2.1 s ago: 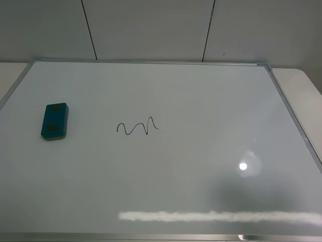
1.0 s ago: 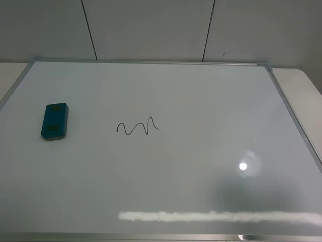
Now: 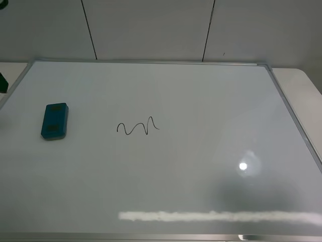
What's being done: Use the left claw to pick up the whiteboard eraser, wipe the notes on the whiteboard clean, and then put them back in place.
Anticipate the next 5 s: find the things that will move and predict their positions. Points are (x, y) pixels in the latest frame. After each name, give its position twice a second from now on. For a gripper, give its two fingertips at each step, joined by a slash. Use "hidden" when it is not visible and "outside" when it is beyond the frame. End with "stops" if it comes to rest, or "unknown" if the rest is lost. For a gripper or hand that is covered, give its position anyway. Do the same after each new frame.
teal whiteboard eraser: (55, 122) (55, 122) (55, 122) (55, 122) (55, 122) (55, 122) (55, 122) (55, 122) (51, 123) (48, 122) (46, 116)
black robot gripper: (0, 100)/(6, 92) (6, 105)/(25, 97) (13, 109)/(43, 102) (19, 114)/(62, 107) (27, 119)/(68, 113) (34, 122)/(72, 118) (37, 122)/(71, 119) (39, 122)/(70, 119) (41, 121)/(63, 120) (38, 120)/(61, 119) (35, 114)/(61, 114)

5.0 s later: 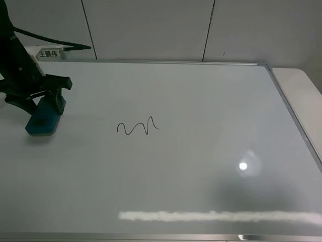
teal whiteboard eraser: (46, 116) (67, 119) (88, 122) (109, 125) (125, 133) (141, 140) (139, 131) (142, 128) (155, 138) (130, 128) (78, 113)
black robot gripper: (35, 113)/(61, 113) (58, 115)/(81, 117) (80, 117)/(101, 121) (102, 119)/(120, 124) (119, 126)/(137, 133) (135, 134)/(153, 142) (133, 125)/(150, 133) (136, 122)/(152, 131) (150, 132)/(166, 143) (124, 122)/(142, 131) (70, 108)/(92, 114)

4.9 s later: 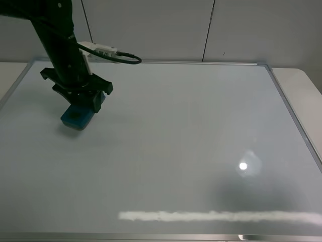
teal whiteboard eraser: (84, 110) (52, 126) (54, 128) (58, 131) stops
black robot gripper: (75, 105)/(97, 111) (43, 124)/(66, 126) (40, 124)/(67, 126) (35, 123)/(70, 125) outside outside outside outside outside outside outside

